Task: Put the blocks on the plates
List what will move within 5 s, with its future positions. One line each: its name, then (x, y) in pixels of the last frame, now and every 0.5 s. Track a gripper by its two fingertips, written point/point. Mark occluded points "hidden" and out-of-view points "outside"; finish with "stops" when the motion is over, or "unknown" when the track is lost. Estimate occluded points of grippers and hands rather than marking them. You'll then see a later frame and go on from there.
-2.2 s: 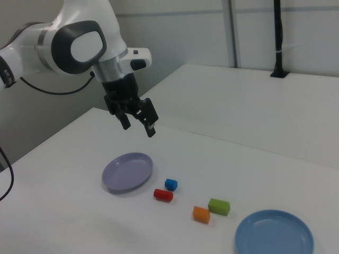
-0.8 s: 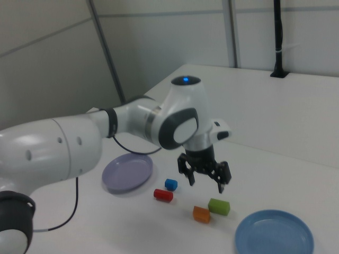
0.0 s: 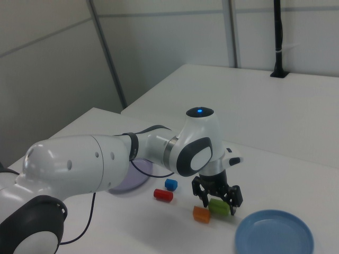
green block: (219, 207) (223, 201) (243, 217) (257, 234) (257, 238) (257, 243) stops
orange block: (201, 215) (201, 215) (201, 215) (201, 215) (201, 215) (201, 215) (204, 212) (208, 209) (212, 206) (237, 213) (263, 222)
gripper: (233, 213)/(208, 206) (230, 211)/(212, 206) (252, 214)/(232, 208) (273, 248)/(252, 239) (275, 245)/(247, 233) (254, 228)/(225, 218) (208, 213)/(182, 206) (213, 219)/(191, 212) (212, 216)/(198, 211) (252, 216)/(236, 209) (272, 226)/(256, 219)

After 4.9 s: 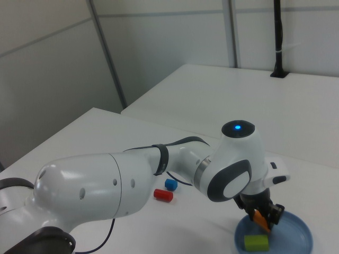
orange block: (262, 221) (268, 228) stops
small blue block: (171, 185) (171, 185) (171, 185) (171, 185) (171, 185) (166, 181) (152, 172) (139, 163) (137, 166) (139, 174) (139, 175)
gripper: (271, 226)/(255, 219) (276, 220)/(251, 210) (220, 186)/(198, 177) (186, 182)/(165, 174) (180, 187)/(160, 180) (176, 186)/(167, 183) (174, 177)/(166, 175) (142, 161)/(134, 159) (142, 170)/(131, 168) (155, 173)/(139, 170) (174, 185)/(155, 182)

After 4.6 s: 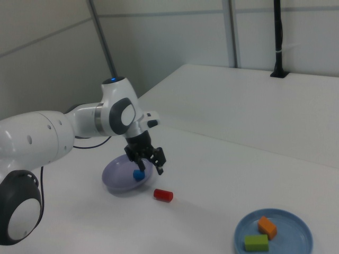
red cylinder block: (163, 195) (164, 195) (164, 195) (164, 195) (161, 198) (159, 197) (157, 191) (155, 185) (146, 179) (129, 172) (126, 175)
gripper: (161, 174)/(145, 171) (173, 189)/(153, 186) (174, 198)/(154, 196) (173, 202)/(160, 201) (175, 195)/(156, 192) (170, 200)/(150, 194) (168, 206)/(153, 201) (166, 204)/(152, 201) (151, 172)/(137, 169) (134, 171)/(121, 170) (137, 174)/(122, 172)

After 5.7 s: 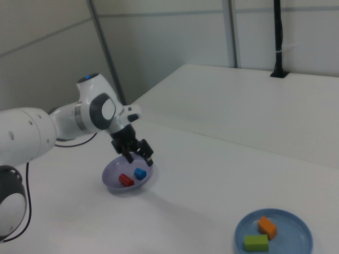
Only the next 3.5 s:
gripper: (150, 165)/(132, 162) (166, 152)/(149, 147) (180, 151)/(162, 143) (174, 158)/(156, 149) (169, 161)/(150, 153) (157, 162)/(137, 151) (164, 158)/(138, 149) (162, 157)/(137, 148)

